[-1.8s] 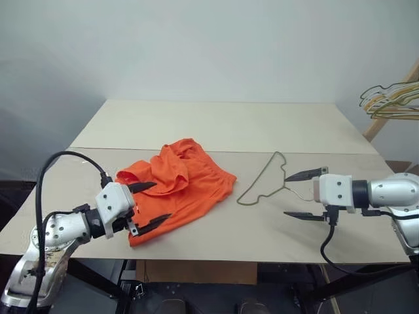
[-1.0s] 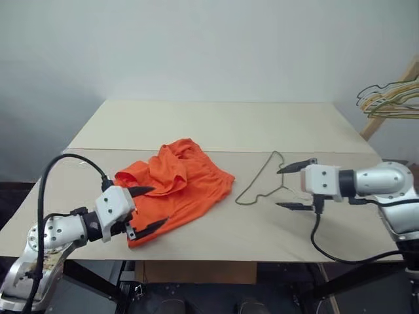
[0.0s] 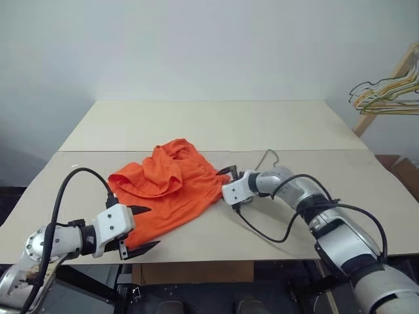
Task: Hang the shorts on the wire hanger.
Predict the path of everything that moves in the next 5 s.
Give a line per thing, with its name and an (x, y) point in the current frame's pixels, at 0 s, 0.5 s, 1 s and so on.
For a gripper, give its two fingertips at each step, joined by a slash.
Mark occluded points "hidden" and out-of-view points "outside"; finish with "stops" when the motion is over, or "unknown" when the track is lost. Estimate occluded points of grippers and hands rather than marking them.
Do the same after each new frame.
orange shorts: (168, 190) (168, 190) (169, 192) (170, 193) (171, 194) (174, 177) (177, 148) (176, 141) (181, 184) (177, 198) (175, 206)
left gripper: (151, 209)/(161, 241) (150, 210)/(159, 241) (145, 214)/(152, 244) (142, 222)/(146, 240) (138, 230)/(139, 237) (137, 194)/(137, 197) (137, 128)/(137, 132) (124, 148)/(124, 151) (127, 234)/(127, 237) (122, 258)/(120, 265) (134, 218)/(135, 257)
right gripper: (216, 174)/(224, 196) (221, 183)/(224, 192) (227, 192)/(227, 194) (228, 197)/(228, 200) (229, 203)/(229, 206) (226, 175)/(226, 178) (221, 124)/(222, 127) (231, 137)/(231, 140) (231, 213)/(232, 215) (238, 220)/(244, 236) (254, 190)/(253, 218)

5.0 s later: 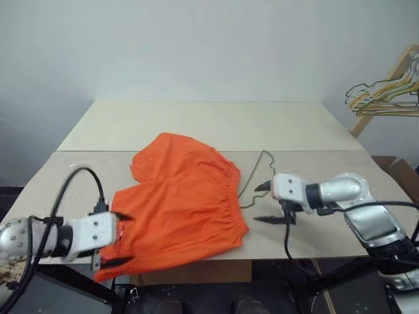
orange shorts: (175, 206) (174, 206) (171, 207) (169, 209) stops
green wire hanger: (263, 182) (261, 181) (264, 182) (267, 183) (268, 182) (265, 177) (245, 142) (222, 113) (215, 118) (205, 114) (196, 111)
left gripper: (134, 218)/(135, 257) (160, 202)/(164, 237) (164, 200)/(168, 235) (168, 197)/(172, 232) (171, 190)/(178, 223) (178, 161)/(195, 182) (190, 124)/(202, 133) (201, 103)/(202, 105) (199, 110)/(200, 112) (183, 106)/(185, 109) (167, 102)/(169, 105)
right gripper: (254, 190)/(253, 218) (244, 186)/(244, 200) (249, 187)/(250, 196) (254, 187)/(255, 193) (257, 187)/(259, 189) (258, 182)/(260, 184) (244, 162)/(244, 164) (226, 147)/(225, 149) (224, 155)/(224, 159) (234, 170)/(235, 181) (243, 185)/(246, 204)

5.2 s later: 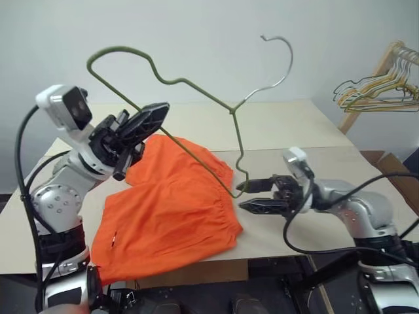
orange shorts: (168, 209) (168, 209) (168, 209) (168, 209) (168, 209) (169, 209) (169, 209) (172, 208) (182, 203) (180, 201) (175, 202)
green wire hanger: (198, 112) (200, 113) (206, 111) (267, 169) (288, 205) (275, 203) (258, 199) (244, 187) (241, 173) (230, 161) (211, 161)
left gripper: (168, 103)/(169, 106) (169, 105)/(170, 107) (187, 130)/(192, 141) (179, 186)/(188, 215) (182, 195)/(189, 226) (181, 195)/(188, 225) (179, 196)/(187, 224) (177, 193)/(186, 222) (176, 192)/(186, 220) (174, 145)/(187, 173) (177, 122)/(181, 151)
right gripper: (236, 187)/(238, 205) (227, 187)/(227, 194) (227, 189)/(226, 192) (282, 217)/(282, 219) (310, 250)/(309, 253) (296, 246)/(295, 249) (279, 239)/(277, 242) (261, 221)/(260, 223) (257, 207)/(256, 209) (251, 197)/(251, 199) (247, 192)/(246, 194)

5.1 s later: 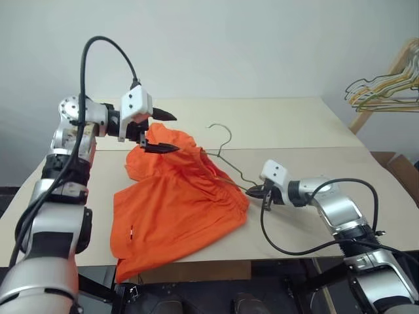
orange shorts: (174, 202) (169, 207) (165, 209) (161, 209) (157, 209) (154, 208) (152, 207) (158, 209) (166, 210) (173, 212) (180, 210)
green wire hanger: (207, 161) (198, 162) (196, 163) (191, 160) (184, 155) (180, 152) (175, 152) (171, 156) (170, 160) (169, 165) (175, 165)
left gripper: (177, 119)/(180, 148) (187, 146)/(180, 171) (186, 157)/(183, 168) (178, 159)/(179, 162) (170, 155)/(171, 158) (168, 154)/(168, 156) (163, 152)/(163, 156) (158, 158)/(158, 160) (157, 162)/(157, 164) stops
right gripper: (246, 191)/(245, 193) (240, 188)/(239, 190) (239, 189)/(238, 191) (255, 181)/(249, 188) (268, 175)/(256, 188) (229, 201)/(218, 209) (223, 201)/(221, 203) (231, 197)/(230, 199) (238, 194)/(237, 196) (245, 191)/(245, 194) (243, 179)/(243, 182)

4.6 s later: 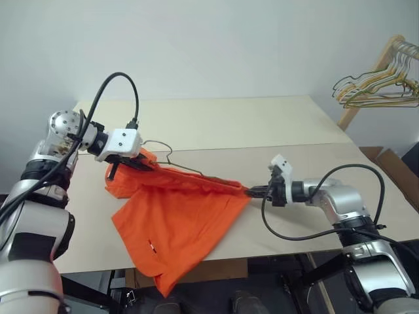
orange shorts: (173, 213) (181, 210) (190, 207) (194, 208) (195, 212) (194, 215) (194, 215) (194, 214) (201, 210) (228, 197) (276, 182)
green wire hanger: (169, 168) (176, 165) (184, 162) (186, 165) (187, 169) (190, 173) (192, 175) (193, 173) (204, 164) (246, 143) (293, 130)
left gripper: (153, 168)/(153, 171) (159, 162)/(159, 165) (165, 156)/(165, 159) (167, 160)/(167, 162) (168, 163)/(168, 165) (171, 166)/(171, 168) (173, 168)/(173, 171) (176, 162)/(175, 170) (168, 144)/(170, 162) (157, 113)/(166, 144) (169, 101)/(182, 133)
right gripper: (246, 190)/(245, 193) (243, 176)/(242, 179) (239, 162)/(238, 165) (240, 163)/(239, 170) (241, 173)/(239, 185) (241, 183)/(238, 199) (229, 180)/(224, 193) (223, 183)/(219, 189) (233, 178)/(231, 182) (272, 161)/(270, 165) (317, 149)/(315, 151)

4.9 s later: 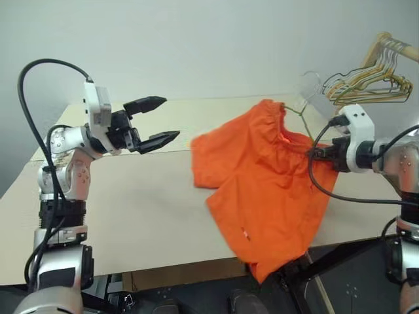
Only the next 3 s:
orange shorts: (267, 183) (309, 175) (352, 168) (364, 166) (361, 171) (355, 176) (352, 179)
left gripper: (167, 99)/(180, 132) (178, 106)/(192, 137) (190, 113)/(204, 143) (192, 114)/(207, 146) (191, 112)/(206, 148) (189, 105)/(205, 139) (189, 103)/(205, 137)
right gripper: (307, 151)/(306, 154) (355, 140)/(354, 142) (403, 128)/(402, 131) outside outside outside outside

